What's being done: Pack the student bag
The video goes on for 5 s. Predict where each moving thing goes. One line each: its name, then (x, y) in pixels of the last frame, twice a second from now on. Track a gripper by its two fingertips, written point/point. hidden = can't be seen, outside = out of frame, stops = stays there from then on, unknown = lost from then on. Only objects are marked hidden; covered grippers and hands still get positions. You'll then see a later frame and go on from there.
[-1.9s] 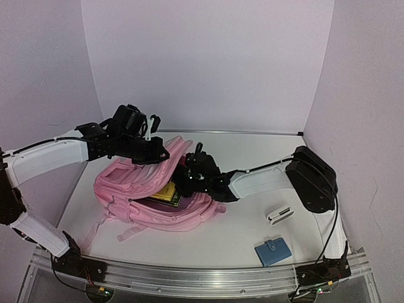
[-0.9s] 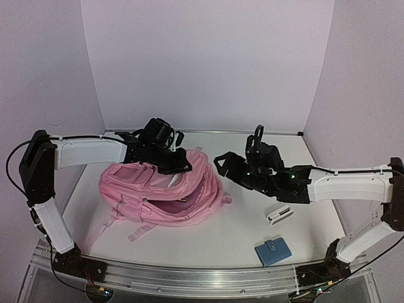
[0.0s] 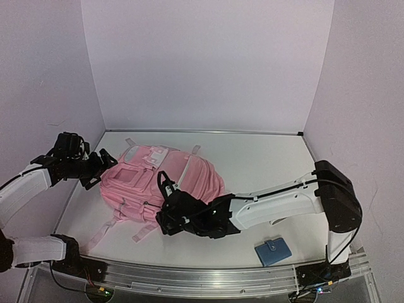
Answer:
pink backpack: (160, 185) (163, 183) (168, 178) (168, 177) (168, 177) (168, 178) (166, 178) (161, 179) (166, 179) stops
left gripper: (88, 189)/(117, 162) (84, 202)/(112, 175) (112, 196)/(122, 181) (118, 197)/(124, 187) (119, 195)/(123, 189) (120, 193)/(122, 190) (114, 189)/(118, 185) (98, 180)/(106, 172) (124, 169)/(129, 161) (143, 173)/(150, 165) (162, 188)/(172, 179)
right gripper: (157, 217)/(164, 234) (162, 211)/(159, 225) (185, 183)/(189, 199) (172, 193)/(178, 203) (172, 199)/(176, 209) (173, 195)/(175, 209) (181, 195)/(184, 206) (196, 193)/(204, 198) (209, 185)/(220, 191) (205, 190)/(211, 201) (205, 192)/(211, 202)

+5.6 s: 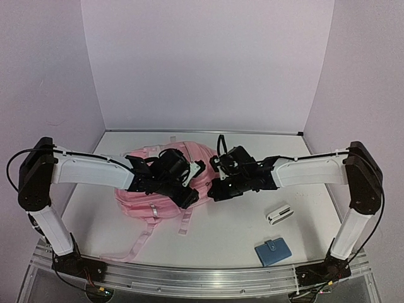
pink backpack: (167, 179) (168, 180) (169, 181) (169, 183) (167, 185) (167, 185) (169, 181) (174, 173) (179, 175) stops
left gripper: (186, 208)/(198, 197) (182, 209)/(194, 197) (177, 210)/(190, 196) (172, 211)/(184, 198) (166, 212)/(176, 200) (136, 217)/(151, 205) (131, 210)/(140, 199) (130, 171)/(139, 161) (155, 178)/(168, 166) (173, 204)/(189, 191) (172, 204)/(187, 193)
right gripper: (208, 193)/(214, 200) (213, 184)/(218, 192) (219, 176)/(223, 184) (219, 169)/(223, 176) (213, 163)/(217, 170) (214, 165)/(218, 173) (217, 172)/(222, 179) (202, 198)/(207, 205) (198, 200)/(203, 209) (202, 199)/(206, 207) (219, 191)/(223, 198)

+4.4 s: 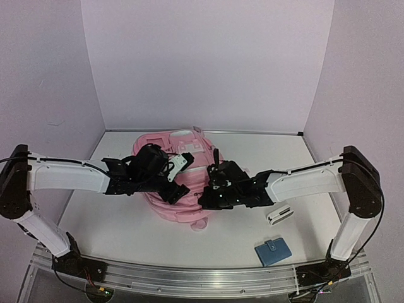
pink backpack: (179, 175) (180, 176) (181, 177) (180, 177) (178, 178) (177, 179) (177, 179) (180, 186) (182, 189) stops
left gripper: (173, 204)/(189, 190) (172, 204)/(187, 192) (170, 206)/(185, 194) (169, 208)/(184, 195) (170, 208)/(184, 195) (170, 204)/(181, 190) (133, 197)/(154, 184) (135, 190)/(153, 178) (133, 175)/(151, 164) (134, 187)/(151, 178) (135, 187)/(151, 180)
right gripper: (198, 200)/(203, 209) (216, 193)/(220, 200) (224, 180)/(229, 186) (220, 161)/(226, 168) (210, 154)/(218, 161) (211, 153)/(220, 160) (207, 163)/(214, 169) (209, 181)/(216, 187) (209, 189)/(227, 198) (194, 194)/(213, 199) (194, 211)/(216, 215)

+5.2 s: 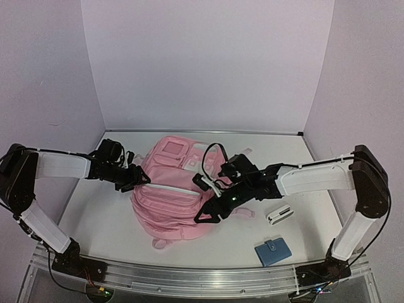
pink backpack: (181, 189) (181, 189) (181, 189) (180, 189) (179, 190) (179, 182) (181, 179) (183, 176) (184, 176) (184, 177) (181, 178)
left gripper: (135, 187)/(151, 181) (135, 187)/(151, 181) (136, 187)/(150, 181) (138, 188)/(147, 182) (139, 191)/(145, 185) (150, 195)/(155, 189) (149, 189)/(155, 183) (146, 183)/(153, 177) (146, 180)/(152, 174) (145, 179)/(151, 174) (142, 183)/(147, 177)
right gripper: (194, 220)/(218, 222) (198, 207)/(216, 214) (196, 207)/(212, 214) (189, 210)/(201, 219) (171, 216)/(179, 226) (186, 202)/(193, 210) (195, 197)/(202, 205) (203, 192)/(209, 201) (191, 197)/(197, 205) (173, 201)/(178, 209) (157, 201)/(162, 206)

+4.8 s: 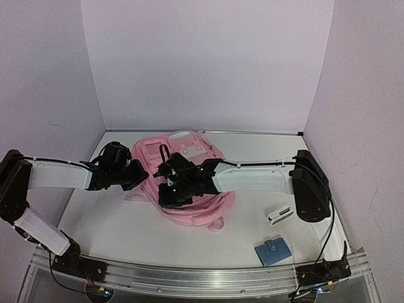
pink backpack: (183, 178) (177, 179) (179, 179) (180, 179) (181, 179) (185, 181) (188, 183) stops
white stapler: (280, 215) (280, 215) (280, 215) (280, 215) (279, 215) (278, 214) (277, 214) (277, 210) (279, 202) (280, 199) (280, 199)
left gripper: (144, 181)/(149, 175) (139, 187)/(144, 181) (141, 190)/(146, 183) (143, 192)/(148, 185) (146, 194)/(151, 188) (152, 200)/(157, 193) (158, 207)/(164, 199) (177, 207)/(183, 195) (210, 201)/(220, 183) (214, 204)/(225, 188) (213, 202)/(223, 185)
right gripper: (159, 201)/(164, 207) (152, 201)/(158, 205) (195, 197)/(212, 206) (239, 193)/(265, 206) (273, 190)/(306, 207) (273, 195)/(298, 209) (272, 199)/(290, 210) (273, 199)/(286, 208) (275, 191)/(288, 200) (277, 188)/(290, 196) (277, 187)/(290, 196)

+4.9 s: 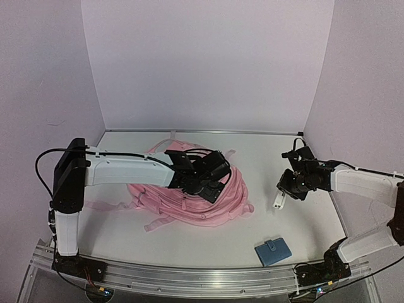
pink backpack: (189, 185) (188, 185) (187, 185) (185, 184) (185, 183) (185, 184) (185, 184) (185, 184) (185, 184) (182, 183) (179, 184)
white stapler: (280, 198) (280, 200) (279, 201) (273, 198) (247, 186) (216, 176) (205, 175) (198, 176) (196, 179) (190, 175) (185, 174)
left gripper: (213, 203)/(224, 186) (210, 200)/(220, 182) (206, 194)/(214, 175) (201, 192)/(210, 175) (199, 190)/(209, 171) (196, 185)/(205, 165) (195, 182)/(202, 162) (192, 177)/(196, 157) (191, 177)/(195, 158) (185, 175)/(189, 159) (177, 173)/(182, 161)
right gripper: (277, 186)/(290, 195) (277, 188)/(289, 197) (276, 188)/(289, 197) (269, 185)/(282, 194) (241, 171)/(253, 179) (212, 162)/(223, 170) (203, 161)/(214, 171) (198, 161)/(212, 178) (193, 175)/(203, 186) (188, 174)/(198, 183) (230, 200)/(239, 208)

